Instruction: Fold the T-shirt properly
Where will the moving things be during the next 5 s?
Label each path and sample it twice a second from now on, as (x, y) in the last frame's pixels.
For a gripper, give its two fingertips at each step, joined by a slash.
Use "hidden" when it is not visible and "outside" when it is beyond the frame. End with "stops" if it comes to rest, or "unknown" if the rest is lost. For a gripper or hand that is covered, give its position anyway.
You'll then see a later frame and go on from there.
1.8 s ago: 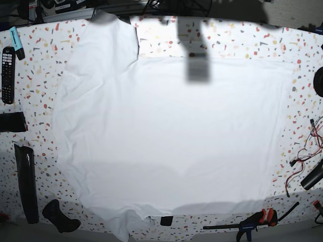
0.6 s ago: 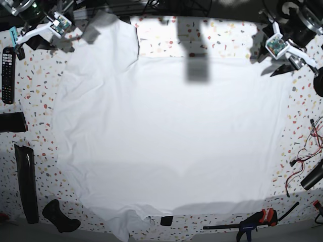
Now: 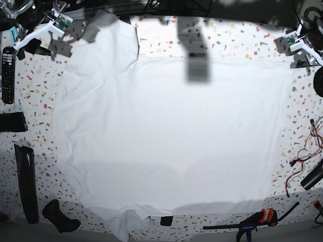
white T-shirt: (164, 132) (164, 132) (164, 132) (164, 132) (164, 132) (163, 132) (163, 132) (163, 132) (163, 134) (163, 135) (164, 140)
robot's left gripper: (294, 65)/(289, 53) (294, 69)/(289, 57) (280, 68)/(276, 57) (281, 63)/(281, 62) (281, 63)/(281, 62) (281, 63)/(281, 63) (281, 63)/(281, 63) (281, 63)/(281, 63) (282, 65)/(282, 65) (282, 81)/(282, 81) (280, 96)/(279, 95)
robot's right gripper: (69, 31)/(58, 51) (69, 31)/(58, 51) (69, 31)/(58, 51) (75, 28)/(64, 49) (100, 6)/(92, 26) (111, 4)/(105, 22) (107, 7)/(101, 25) (104, 16)/(103, 17) (100, 39)/(100, 40) (91, 61)/(90, 62) (73, 88)/(73, 88)

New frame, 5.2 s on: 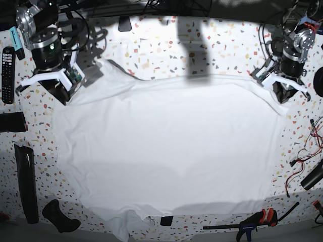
white T-shirt: (164, 143) (164, 148) (163, 152) (163, 157) (163, 161) stops
robot's left gripper: (278, 102)/(278, 101) (271, 118)/(271, 118) (273, 129)/(273, 129) (270, 147)/(270, 147) (279, 149)/(279, 148) stops
robot's right gripper: (71, 103)/(71, 103) (66, 118)/(65, 119) (59, 133)/(59, 134) (69, 148)/(68, 149) (87, 168)/(86, 169) (103, 188)/(102, 189) (118, 191)/(118, 191) (108, 196)/(107, 196) (111, 199)/(106, 202) (106, 204)/(95, 210) (135, 177)/(126, 186)

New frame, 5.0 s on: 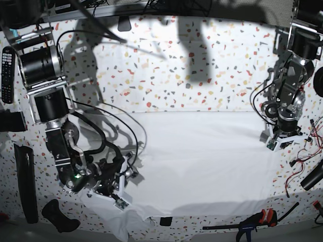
white T-shirt: (164, 163) (164, 163) (164, 164) (164, 164) (164, 164) (164, 164) (164, 164) (162, 163) (154, 159) stops
robot's left gripper: (280, 147)/(280, 147) (280, 147)/(280, 147) (280, 147)/(280, 147) (280, 147)/(280, 147) (280, 147)/(280, 147) (281, 150)/(281, 150) (290, 169)/(279, 167) (259, 158)/(247, 154) (251, 152)/(239, 148) (226, 136)/(214, 132) (226, 118)/(214, 116)
robot's right gripper: (135, 177)/(126, 186) (117, 152)/(109, 160) (143, 157)/(135, 165) (153, 180)/(143, 187) (139, 171)/(129, 177) (147, 187)/(136, 193) (143, 185)/(133, 191) (122, 136)/(112, 144) (99, 144)/(88, 147) (79, 158)/(68, 160) (88, 141)/(78, 142)

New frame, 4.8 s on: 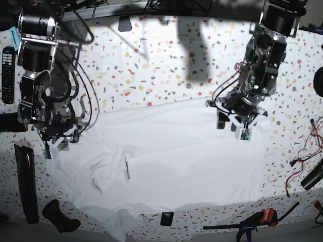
white T-shirt: (153, 159) (154, 155) (155, 142) (158, 122) (160, 107) (160, 95) (160, 93) (160, 93) (159, 91) stops
robot's left gripper: (226, 125)/(214, 123) (222, 114)/(211, 110) (235, 95)/(225, 90) (246, 76)/(236, 72) (252, 63)/(242, 59) (249, 52)/(238, 47) (249, 51)/(238, 47) (248, 51)/(237, 46) (245, 51)/(234, 46) (254, 61)/(242, 56) (257, 112)/(244, 106)
robot's right gripper: (81, 147)/(70, 148) (90, 130)/(80, 133) (94, 109)/(85, 113) (100, 81)/(90, 88) (104, 56)/(94, 64) (98, 43)/(88, 52) (91, 60)/(80, 69) (91, 60)/(80, 68) (89, 68)/(78, 76) (91, 80)/(80, 88) (100, 104)/(88, 112)

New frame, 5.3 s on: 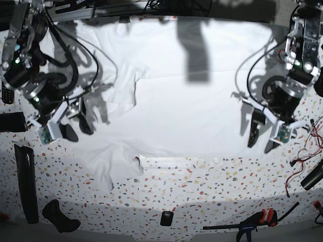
robot's left gripper: (261, 147)/(247, 141) (274, 186)/(259, 180) (286, 176)/(274, 172) (276, 165)/(267, 165) (276, 154)/(267, 156) (272, 144)/(264, 147) (259, 146)/(251, 147) (259, 150)/(258, 150) (262, 156)/(261, 156) stops
robot's right gripper: (97, 134)/(84, 143) (90, 182)/(75, 191) (88, 184)/(74, 193) (89, 178)/(75, 187) (91, 167)/(77, 175) (91, 164)/(78, 173) (91, 164)/(78, 173) (91, 164)/(77, 173) (66, 177)/(53, 179) (74, 179)/(64, 179) (86, 166)/(76, 168)

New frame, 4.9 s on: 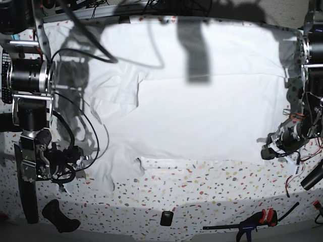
white T-shirt: (161, 94) (161, 94) (161, 94) (162, 94) (162, 94) (162, 96) (161, 102) (163, 103) (167, 97) (167, 90) (165, 82)
robot's left gripper: (262, 156)/(261, 157) (262, 157)/(261, 157) (262, 157)/(261, 157) (262, 157)/(261, 157) (262, 157)/(261, 157) (262, 157)/(261, 157) (261, 165)/(261, 165) (259, 172)/(258, 172) (267, 152)/(266, 152) (282, 118)/(281, 118) (280, 108)/(279, 108)
robot's right gripper: (85, 163)/(76, 165) (86, 158)/(78, 159) (85, 162)/(84, 162) (91, 170)/(78, 175) (93, 163)/(84, 167) (90, 160)/(89, 160) (86, 174)/(85, 174) (74, 179)/(73, 179) (65, 170)/(64, 170) (70, 130)/(69, 131) (69, 108)/(69, 108)

